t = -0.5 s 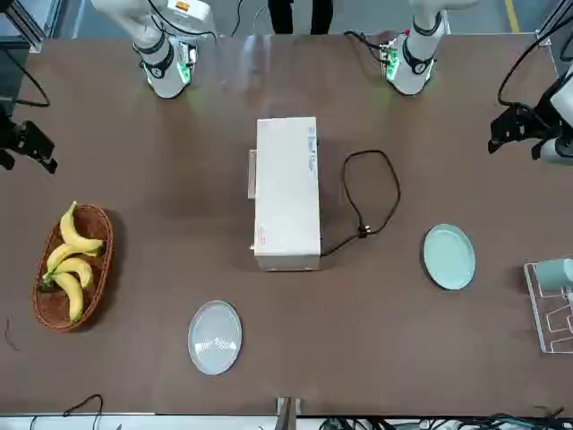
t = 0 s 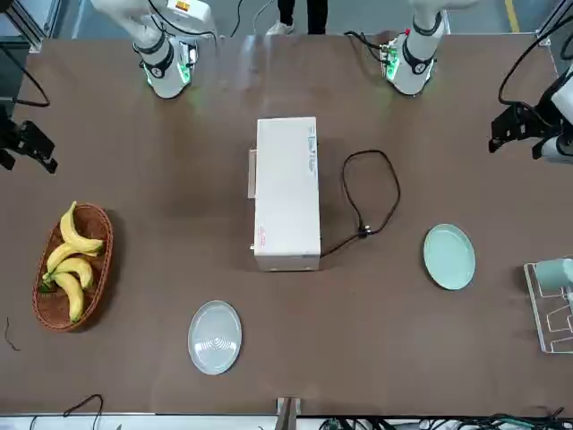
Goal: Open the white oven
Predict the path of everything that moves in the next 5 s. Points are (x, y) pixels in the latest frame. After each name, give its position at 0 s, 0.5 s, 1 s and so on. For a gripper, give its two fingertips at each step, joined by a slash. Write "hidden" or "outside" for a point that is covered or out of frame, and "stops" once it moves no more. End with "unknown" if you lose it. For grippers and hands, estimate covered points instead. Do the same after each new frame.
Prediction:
left gripper: (54, 171)/(11, 168) (61, 176)/(32, 175) (68, 182)/(53, 182) (148, 205)/(146, 209) (209, 198)/(208, 202) (221, 192)/(220, 196) (233, 185)/(232, 190) (244, 180)/(243, 184) (248, 181)/(247, 185) stops
right gripper: (491, 151)/(534, 159) (458, 160)/(492, 165) (425, 168)/(449, 171) (370, 172)/(379, 181) (318, 172)/(325, 177) (310, 176)/(317, 181) (302, 179)/(309, 184) (296, 182)/(302, 186) stops

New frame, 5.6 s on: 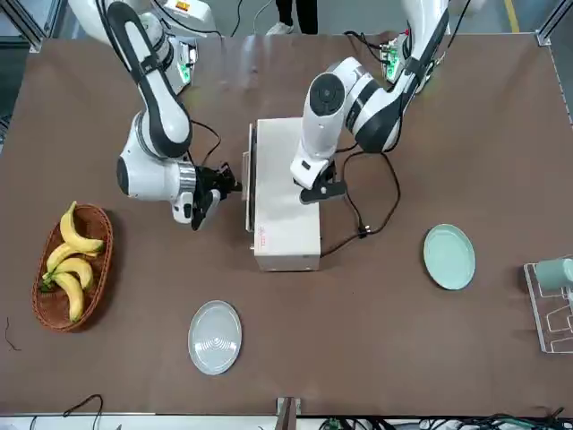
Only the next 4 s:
white oven's glass door: (251, 179) (245, 184) (241, 189) (237, 201) stops
left gripper: (242, 185)/(241, 189) (233, 189)/(232, 193) (225, 193)/(224, 197) (202, 198)/(200, 202) (162, 209)/(160, 214) (121, 224)/(119, 229) (92, 218)/(87, 222) (53, 150)/(13, 150) (50, 159)/(9, 156)
right gripper: (295, 182)/(302, 186) (295, 182)/(302, 186) (295, 182)/(302, 186) (296, 183)/(302, 187) (303, 186)/(309, 191) (333, 186)/(339, 192) (396, 196)/(403, 202) (449, 182)/(488, 180) (483, 142)/(526, 147)

